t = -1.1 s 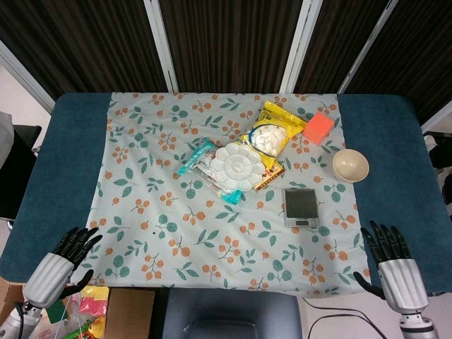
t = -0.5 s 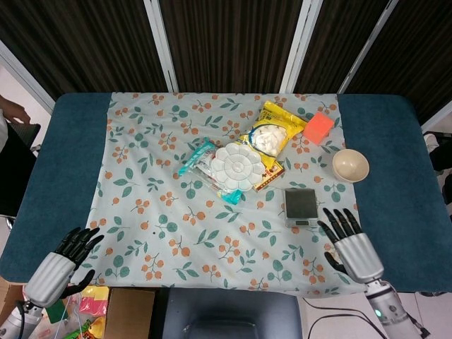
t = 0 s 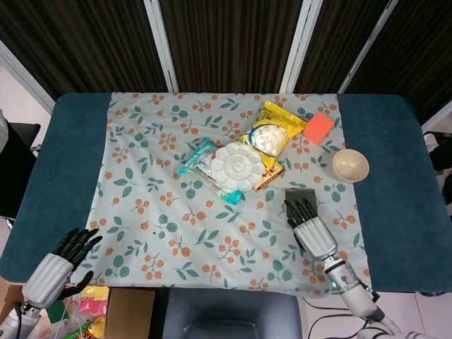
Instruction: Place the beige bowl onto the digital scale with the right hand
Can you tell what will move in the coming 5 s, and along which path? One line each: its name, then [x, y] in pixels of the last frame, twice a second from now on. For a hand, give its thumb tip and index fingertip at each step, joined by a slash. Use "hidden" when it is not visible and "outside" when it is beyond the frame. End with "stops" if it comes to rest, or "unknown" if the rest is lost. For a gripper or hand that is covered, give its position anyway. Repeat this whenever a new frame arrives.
beige bowl: [350, 165] [350, 165] [350, 165] [350, 165] [350, 165] [350, 165] [350, 165] [351, 166] [353, 167] [326, 174] [308, 187]
right robot hand: [289, 221]/[285, 201] [290, 221]/[287, 200] [289, 221]/[285, 201] [289, 221]/[285, 201] [289, 221]/[285, 201] [314, 225]/[311, 195] [340, 200]/[337, 168] [344, 191]/[342, 166] [342, 185]/[343, 168] [316, 192]/[316, 178] [299, 205]/[297, 193]

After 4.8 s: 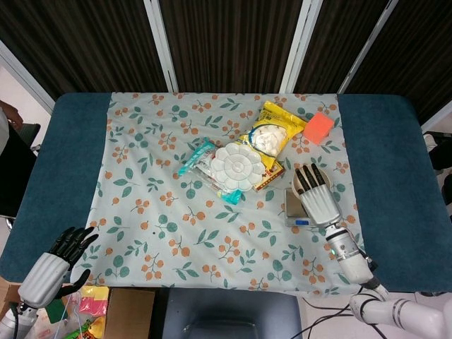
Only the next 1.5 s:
beige bowl: [311, 184] [303, 191] stops
right robot hand: [302, 202]/[299, 190] [296, 209]/[292, 197] [305, 218]/[293, 191] [342, 259]/[343, 220]

